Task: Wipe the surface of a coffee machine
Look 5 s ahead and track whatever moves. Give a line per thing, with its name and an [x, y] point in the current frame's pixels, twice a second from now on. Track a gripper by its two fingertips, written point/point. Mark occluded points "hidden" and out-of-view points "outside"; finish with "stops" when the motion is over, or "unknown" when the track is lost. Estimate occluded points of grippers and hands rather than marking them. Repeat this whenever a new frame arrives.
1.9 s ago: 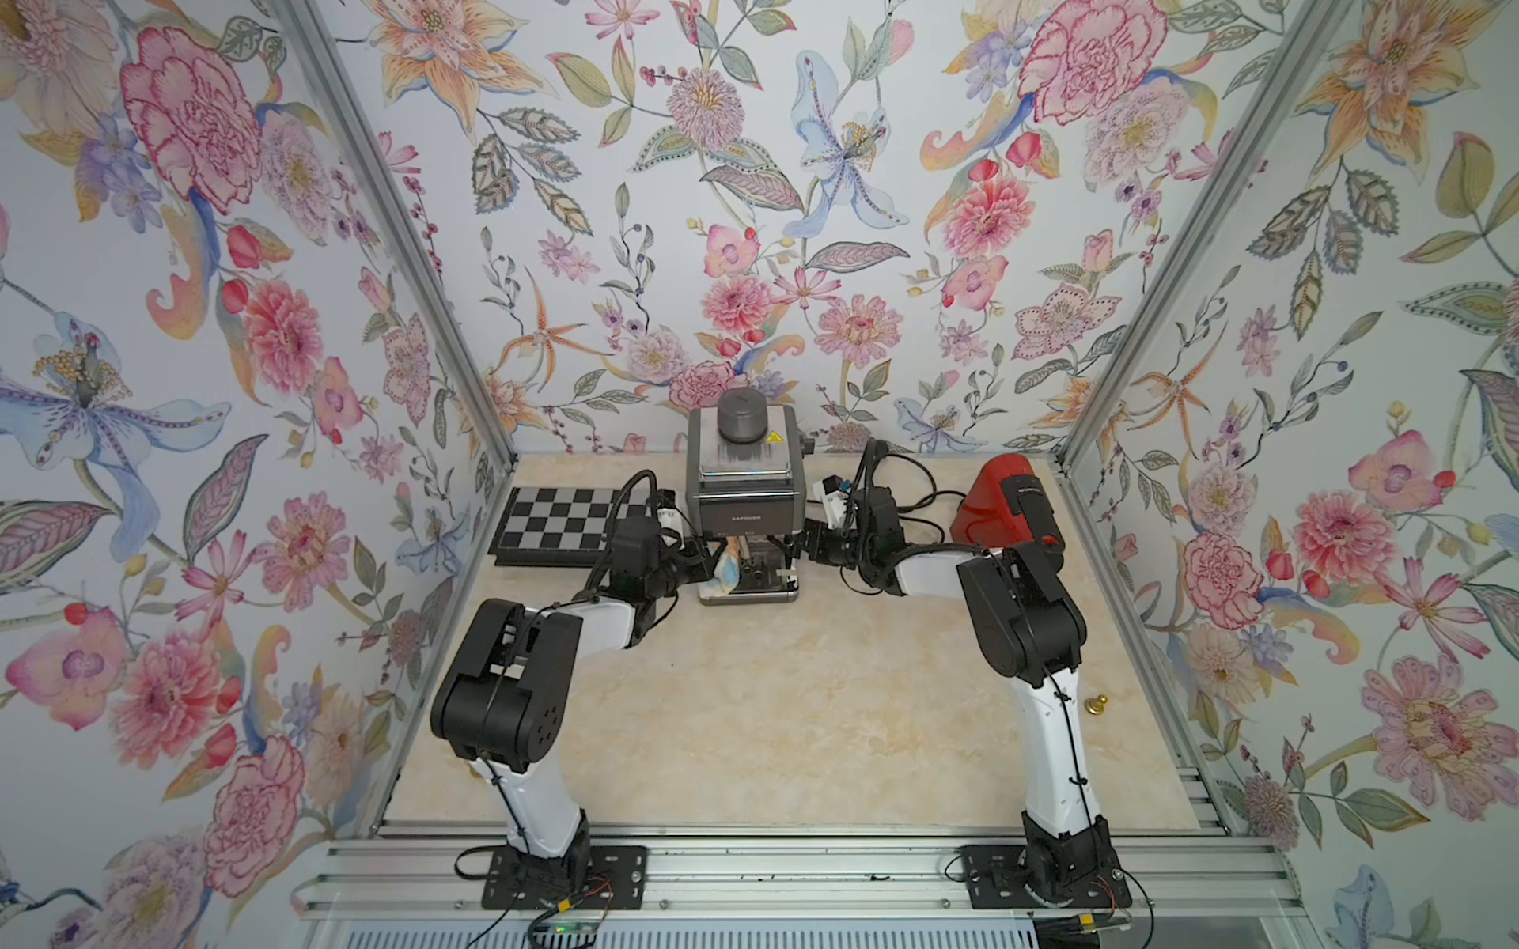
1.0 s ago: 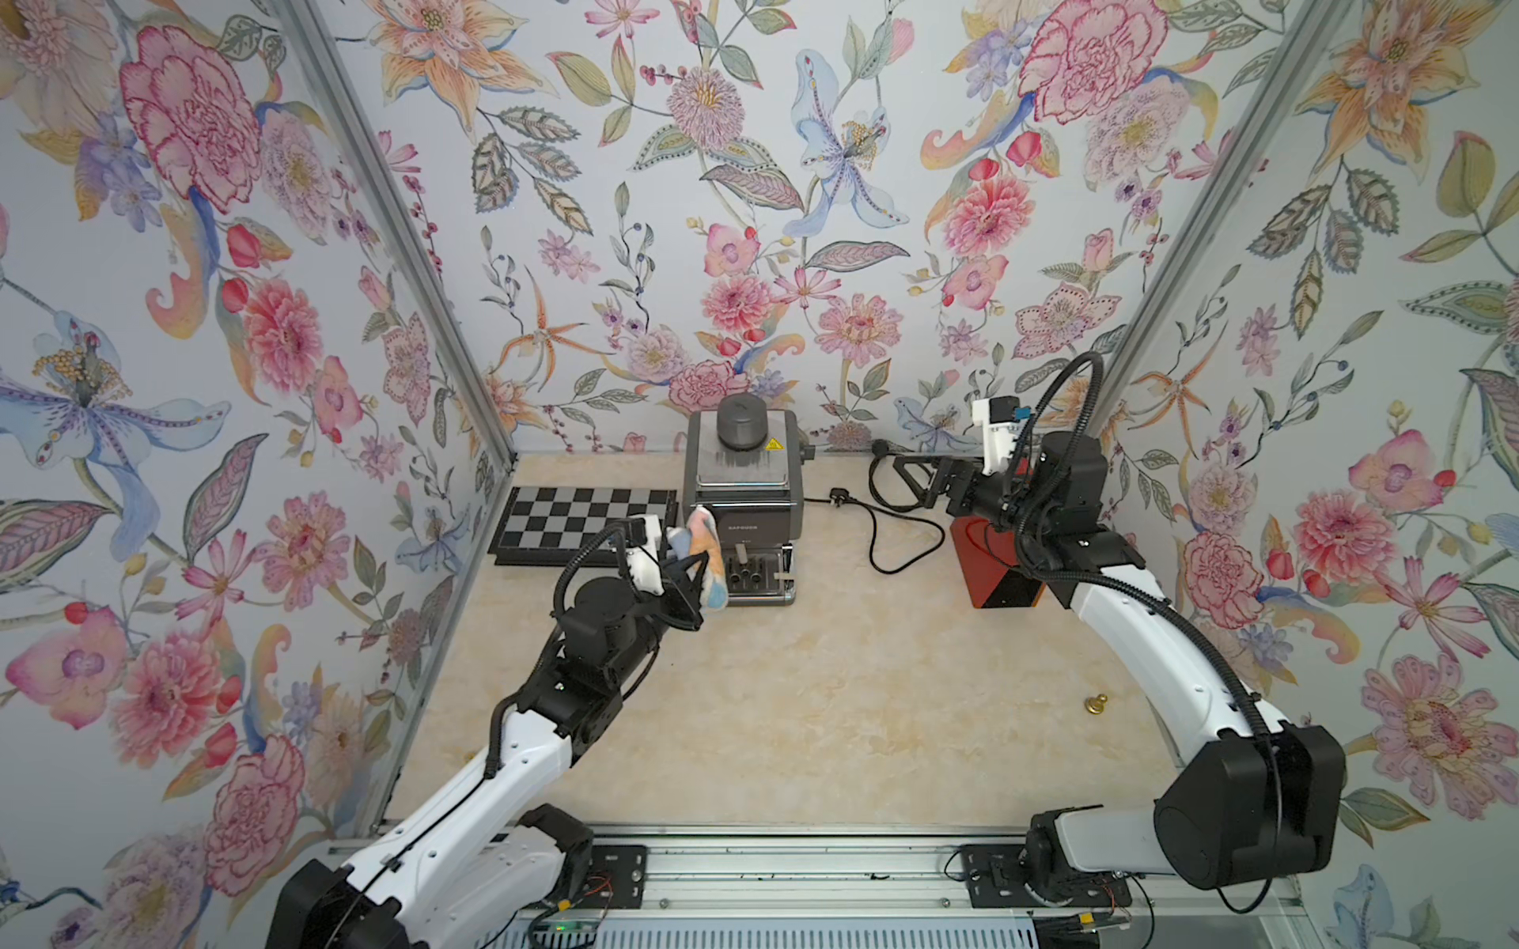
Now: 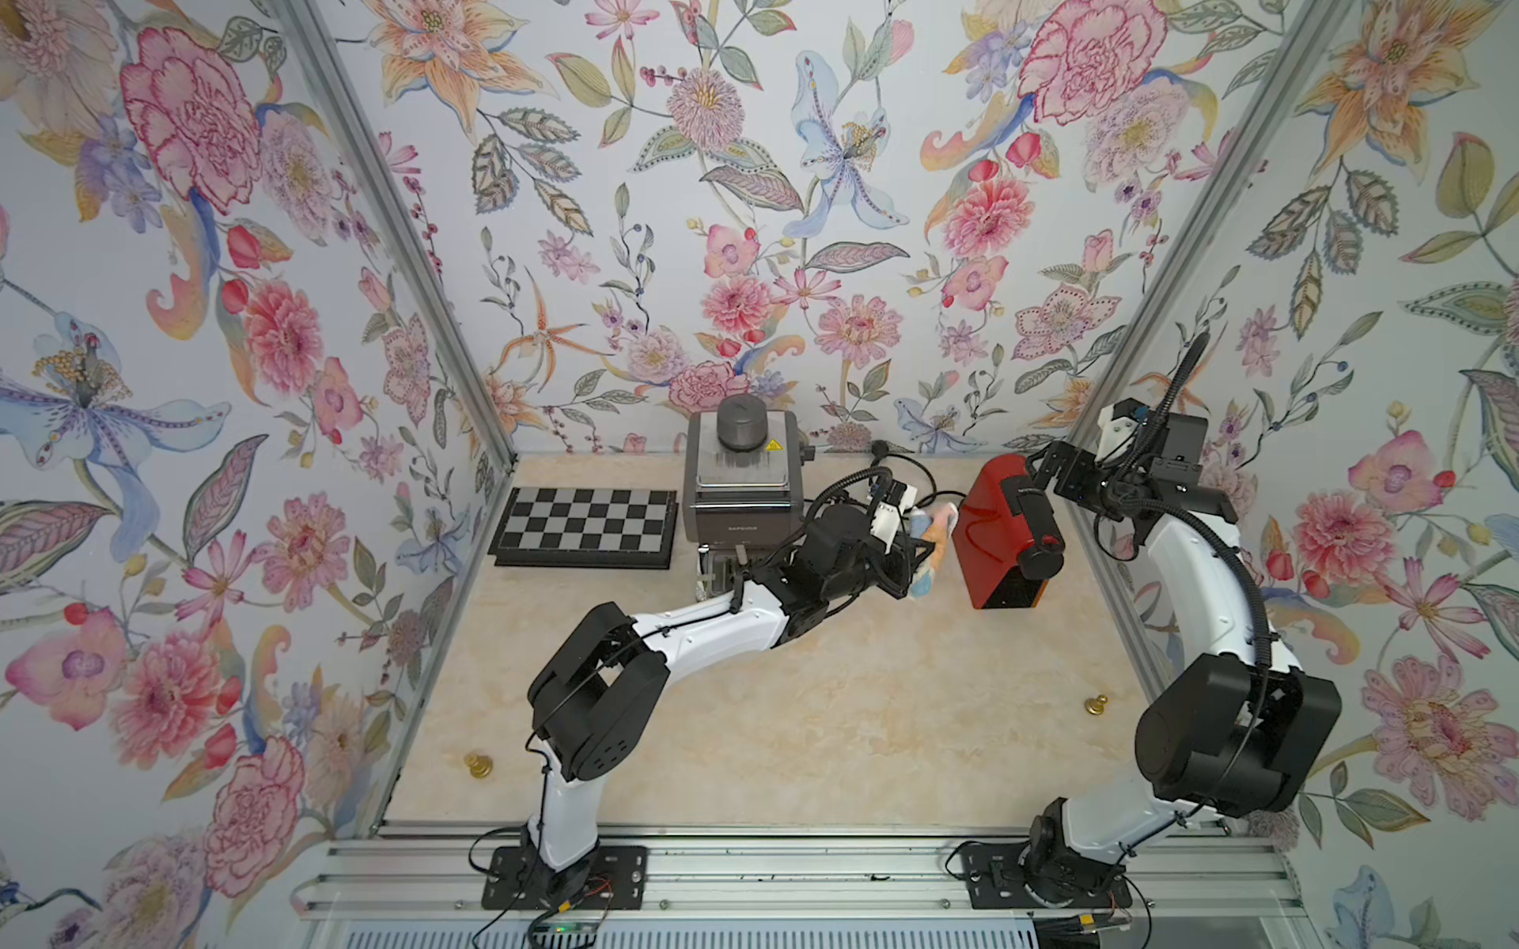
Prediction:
pastel multicoloured cloth: [930, 548] [883, 548] [850, 544] [846, 542] [841, 540] [831, 539] [824, 539] [825, 539] [857, 543] [888, 546] [907, 550]
red coffee machine: [1006, 531] [1006, 531] [1006, 531] [1006, 531] [1006, 531] [1006, 531] [990, 542] [972, 558] [969, 563] stops
robot's left gripper: [927, 541]/[932, 544] [865, 547]/[870, 549] [847, 538]/[852, 540] [843, 535]/[848, 536] [838, 536]/[842, 537] [830, 534]/[835, 536] [823, 533]/[828, 534] [815, 533]/[820, 534] [813, 528]/[818, 530] [887, 546]/[892, 548] [908, 540]/[913, 541]
robot's right gripper: [1028, 460]/[1079, 483] [995, 473]/[1058, 480] [982, 484]/[1041, 486] [986, 498]/[1040, 496] [990, 500]/[1037, 497] [989, 499]/[1036, 497] [972, 507]/[1019, 503] [949, 528]/[997, 523] [952, 507]/[980, 504] [1022, 483]/[1085, 498] [1002, 507]/[1049, 531]

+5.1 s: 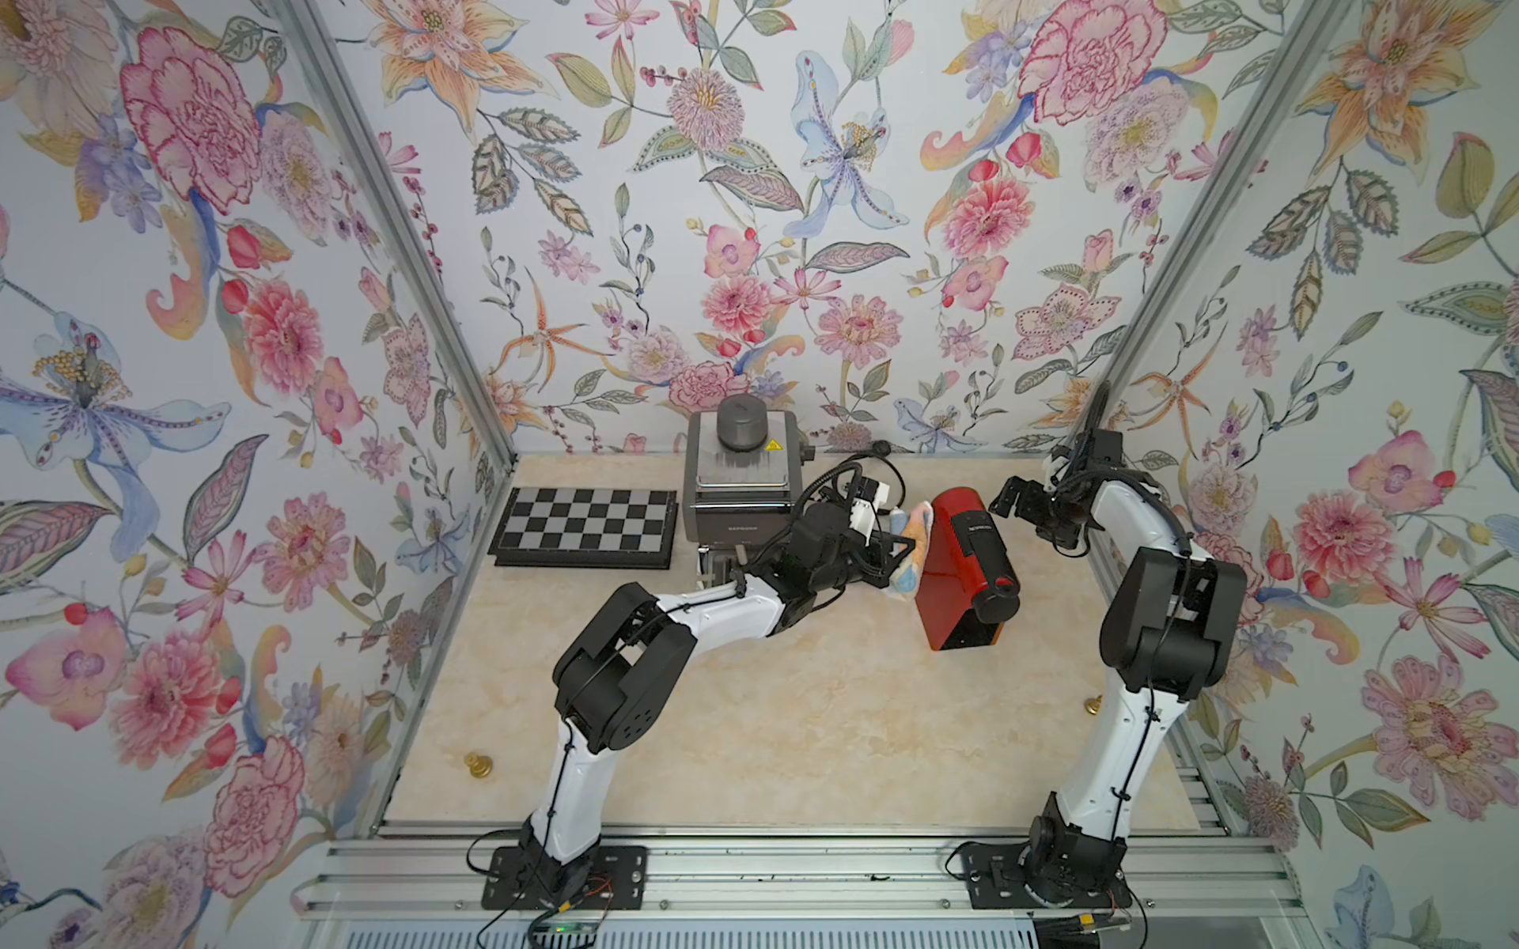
pastel multicoloured cloth: [907, 550] [907, 555] [866, 576] [861, 580] [875, 598] [882, 595] [877, 540] [881, 522] [883, 522] [949, 494] [1007, 534]
red coffee machine: [964, 569] [961, 567] [912, 581] [900, 586] [912, 594] stops
robot's left gripper: [908, 540]/[913, 542] [905, 546]/[910, 547] [873, 569]/[878, 569] [857, 580]/[863, 581] [882, 600]/[888, 601] [880, 588]/[885, 589] [878, 529]/[883, 532] [881, 517]/[885, 521] [880, 520]/[882, 524] [853, 496]/[869, 524] [875, 525]/[912, 541]
robot's right gripper: [990, 506]/[1036, 530] [961, 532]/[1006, 554] [939, 584]/[990, 604] [920, 618]/[974, 633] [951, 601]/[1006, 619] [960, 587]/[1016, 604] [995, 523]/[1053, 540] [907, 551]/[934, 534] [877, 555]/[885, 544] [948, 522]/[951, 522] [1009, 563]/[1013, 566]

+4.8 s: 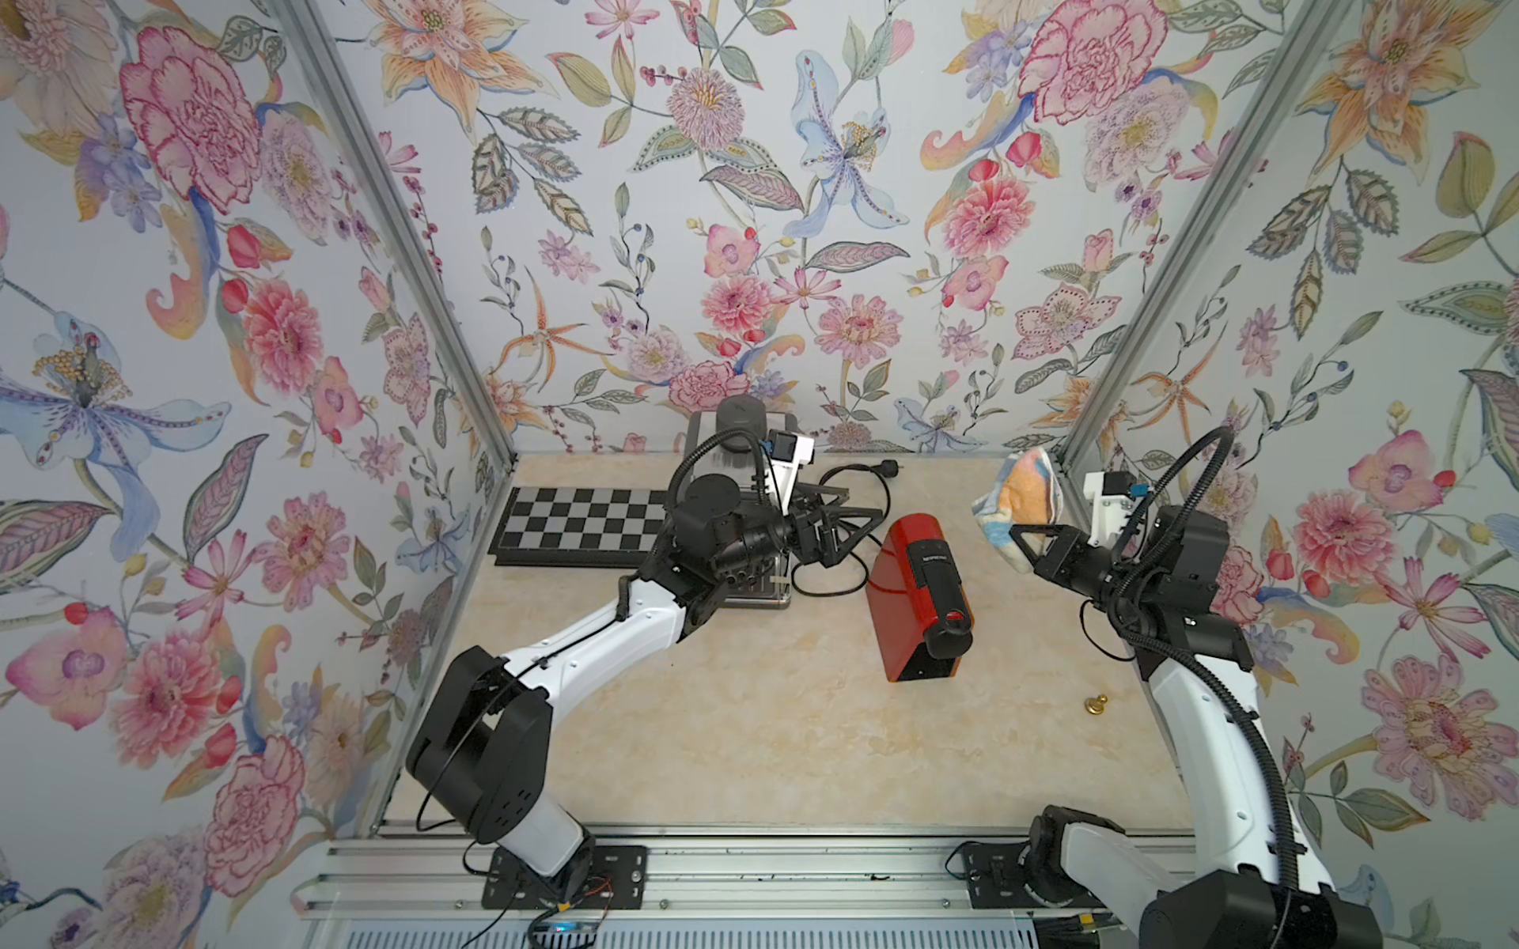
pastel multicoloured cloth: [1018, 508] [990, 573] [969, 604] [952, 631] [953, 616] [948, 621] [953, 592] [953, 585] [952, 584] [954, 570] [938, 599]
red coffee machine: [919, 598] [915, 600] [905, 604] [895, 607] stops
robot's left gripper: [850, 496]/[881, 516] [890, 543]/[928, 553] [884, 550]/[924, 558] [871, 546]/[921, 563] [879, 555]/[929, 574] stops
robot's right gripper: [1013, 530]/[1017, 532] [975, 609]/[980, 611] [945, 635]/[950, 637] [940, 654]/[945, 656] [940, 645]/[944, 647] [929, 651]/[933, 653] [941, 608]/[945, 610] [938, 605]/[943, 608] [933, 617]/[938, 620] [941, 581]/[946, 582] [923, 630]/[927, 630]

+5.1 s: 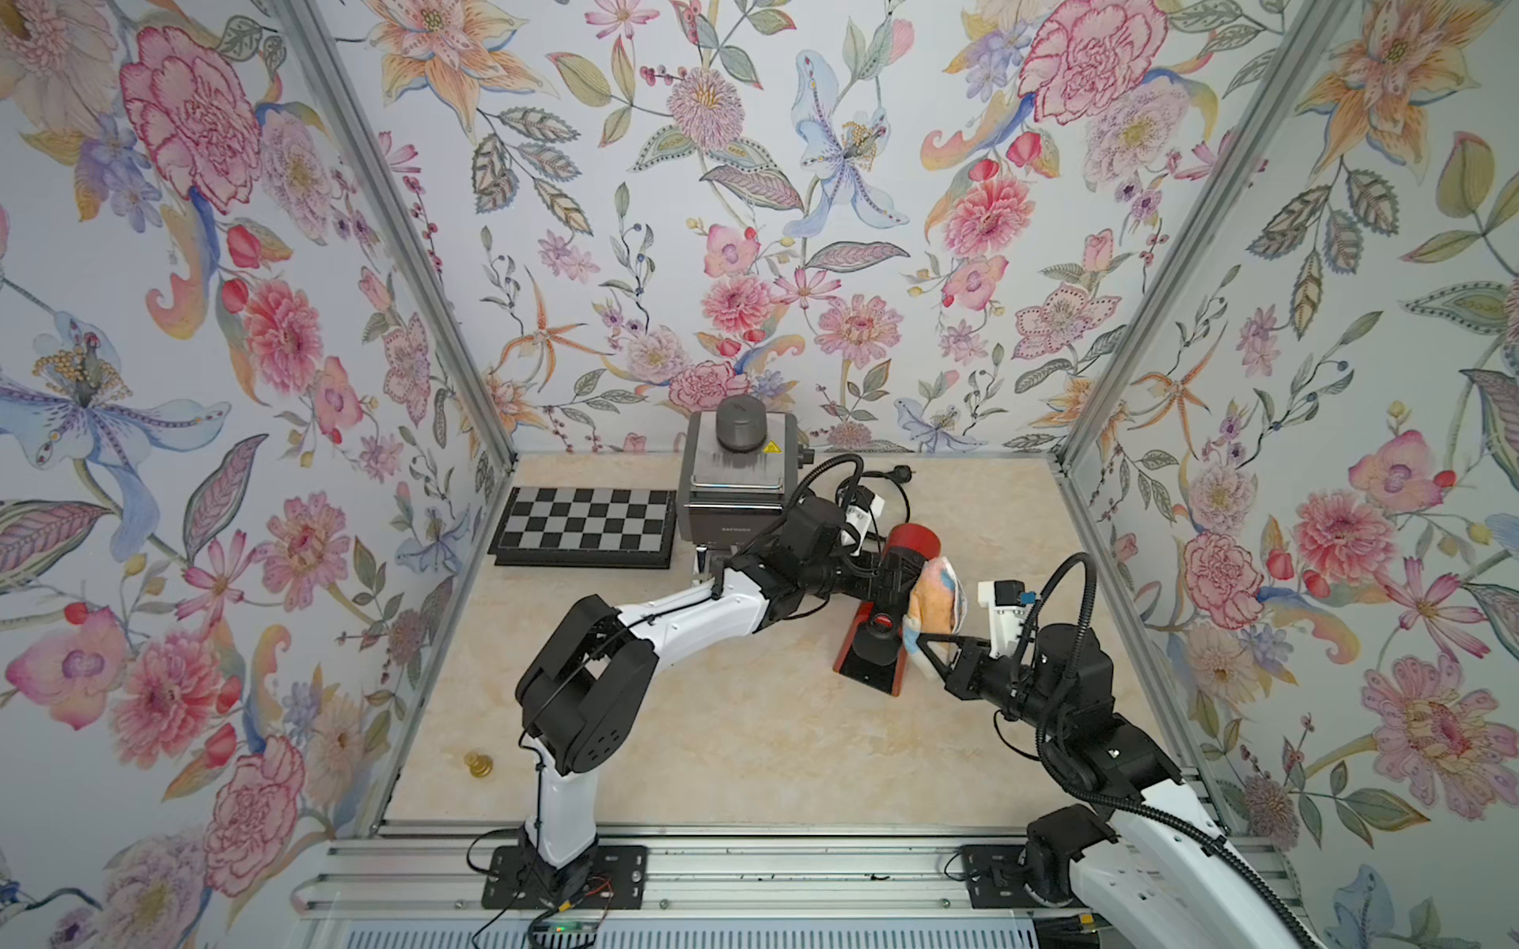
pastel multicoloured cloth: [933, 610] [920, 666] [900, 693] [879, 710] [875, 703] [883, 692] [892, 687] [888, 684] [879, 680] [889, 678] [919, 673]
robot's left gripper: [878, 564]/[924, 576] [877, 564]/[922, 573] [875, 568]/[919, 579] [893, 513]/[935, 529] [921, 503]/[955, 519] [924, 515]/[953, 534] [921, 519]/[949, 541] [920, 517]/[951, 537] [904, 524]/[943, 544] [898, 528]/[938, 548] [911, 544]/[952, 563]
robot's right gripper: [916, 641]/[921, 641] [911, 709]/[917, 712] [895, 705]/[900, 706] [874, 749]/[879, 750] [862, 721]/[868, 723] [880, 705]/[885, 706] [915, 691]/[920, 694] [871, 708]/[876, 710] [886, 690]/[890, 692] [900, 678]/[905, 681] [944, 672]/[949, 675]

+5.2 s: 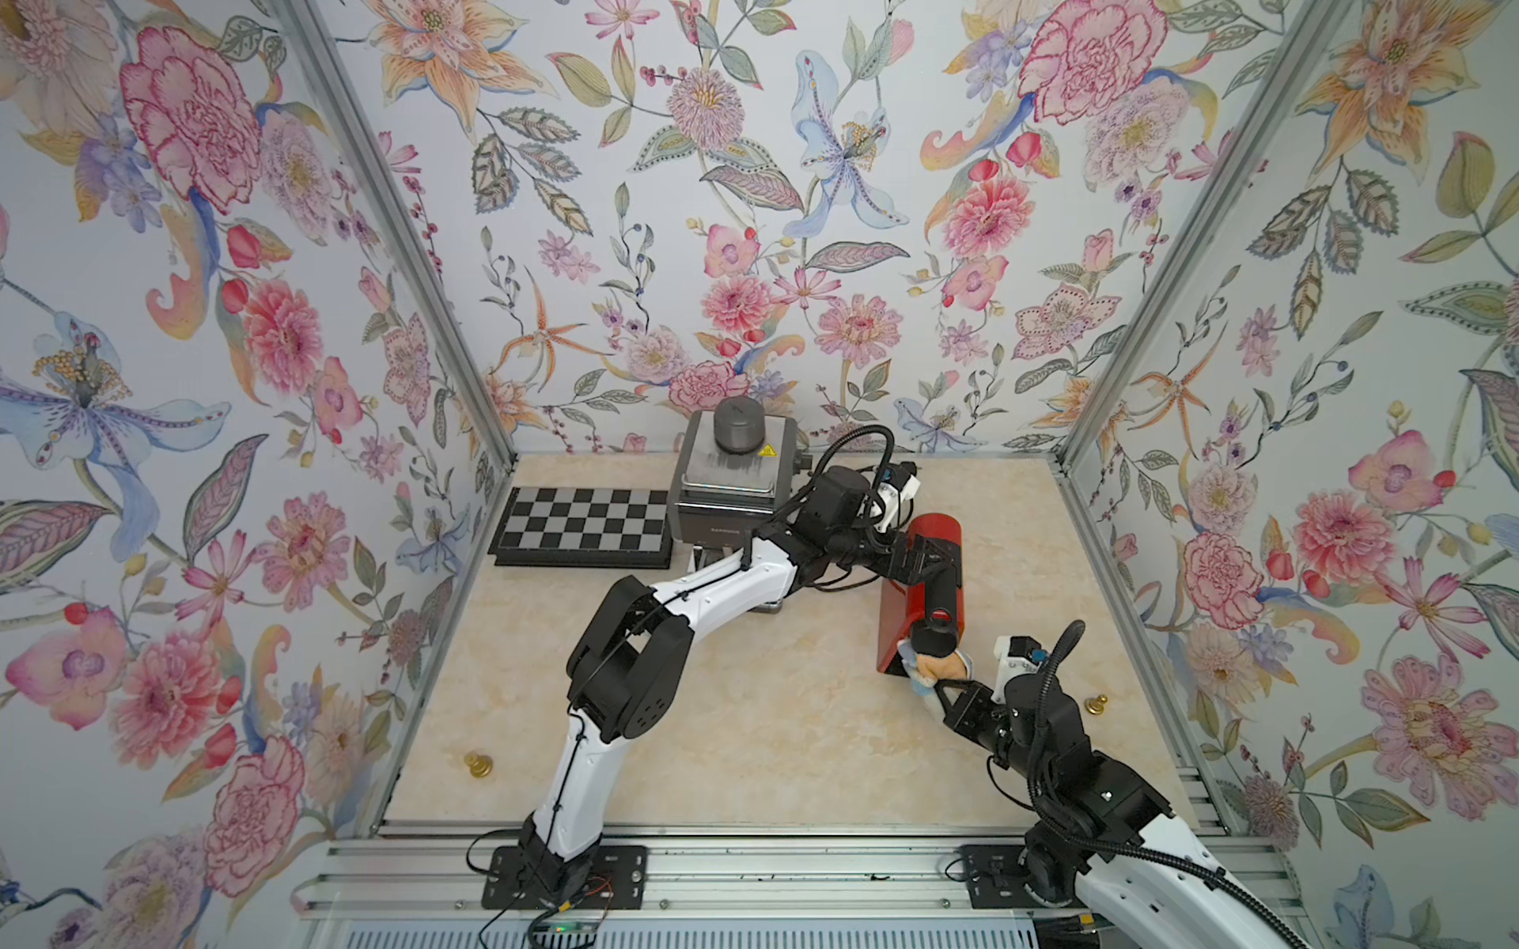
pastel multicoloured cloth: [930, 671] [904, 681] [919, 586] [930, 560] [933, 544] [931, 494] [951, 520] [931, 520] [900, 510] [895, 534] [891, 560]
robot's left gripper: [910, 544]/[951, 561] [900, 499]/[938, 514] [889, 502]/[920, 531] [908, 534]/[926, 563] [924, 545]/[926, 548] [926, 480]/[929, 482] [952, 512]/[955, 514] [913, 584]/[916, 586] [881, 493]/[885, 495] [909, 534]/[913, 536] [895, 573]/[898, 575]
robot's right gripper: [937, 685]/[942, 688] [912, 710]/[917, 711] [918, 607]/[923, 608] [930, 574]/[932, 575] [943, 569]/[955, 576] [1012, 552]/[1042, 575] [1025, 552]/[1057, 579] [1023, 553]/[1056, 580] [1016, 557]/[1050, 584] [980, 562]/[1016, 586] [957, 560]/[999, 581]

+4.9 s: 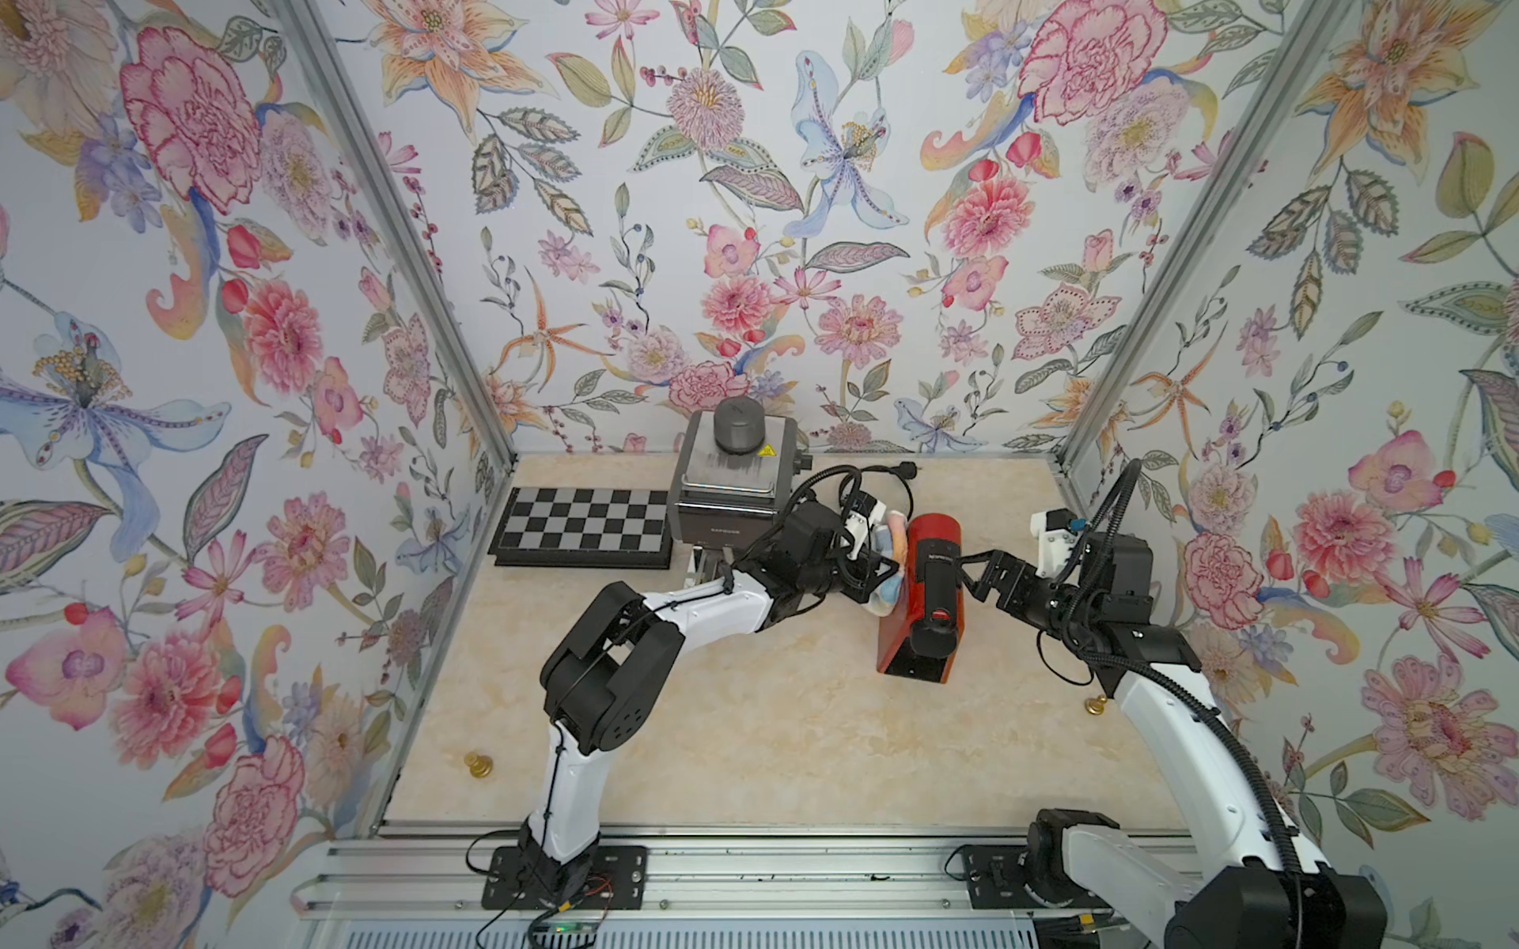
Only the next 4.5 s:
pastel multicoloured cloth: [888, 562] [902, 550] [889, 554] [891, 550] [891, 573] [889, 599] [883, 605] [885, 585] [883, 575] [889, 609]
red coffee machine: [921, 595] [921, 595] [921, 595] [923, 597] [930, 600] [939, 603] stops
robot's left gripper: [895, 565]/[899, 567] [910, 554]/[913, 556] [896, 558]/[899, 559] [903, 550]/[905, 551] [893, 572]/[896, 573] [913, 612]/[915, 614] [913, 626]/[916, 627] [905, 567]/[908, 568] [897, 571]/[900, 570] [897, 589]/[900, 589]
robot's right gripper: [956, 562]/[996, 583] [948, 555]/[991, 573] [940, 562]/[985, 580] [928, 564]/[973, 581] [927, 561]/[973, 576] [912, 556]/[967, 563] stops

